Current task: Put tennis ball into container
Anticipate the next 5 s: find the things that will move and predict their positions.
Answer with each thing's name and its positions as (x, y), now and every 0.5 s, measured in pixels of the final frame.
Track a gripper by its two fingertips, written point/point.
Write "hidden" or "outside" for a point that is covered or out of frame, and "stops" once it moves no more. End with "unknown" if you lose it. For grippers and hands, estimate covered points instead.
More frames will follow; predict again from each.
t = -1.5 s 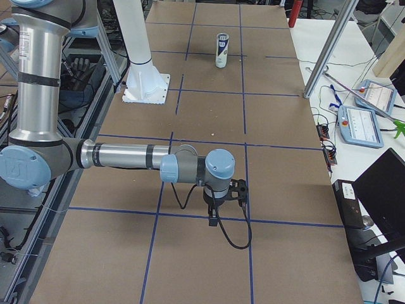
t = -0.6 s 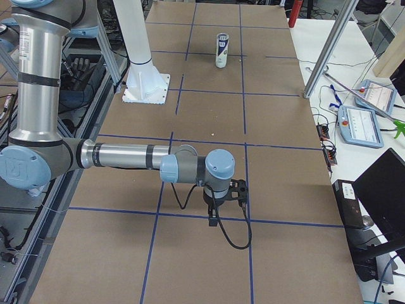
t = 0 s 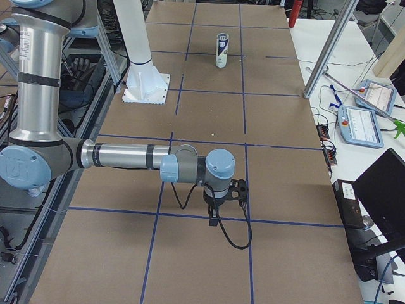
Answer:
right gripper: outside outside outside (230, 34)/(228, 27) (228, 38)/(226, 32) (226, 42)/(224, 37) (225, 44)/(224, 38) (224, 44)/(223, 39) (224, 44)/(223, 40) (223, 40)/(222, 36) (224, 35)/(223, 30)

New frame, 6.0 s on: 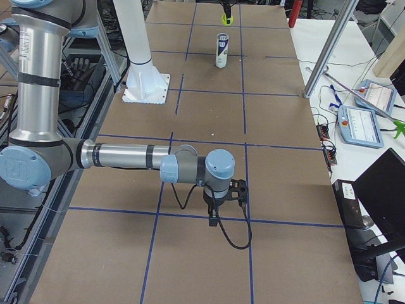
yellow tennis ball: (227, 19) (224, 26) (223, 30) (223, 30) (223, 31) (223, 33) (223, 38) stops
right gripper: (228, 23)/(227, 18) (226, 30)/(224, 25) (225, 33)/(223, 28) (225, 34)/(223, 29) (225, 35)/(223, 29) (226, 35)/(223, 29) (226, 34)/(223, 27) outside outside outside outside

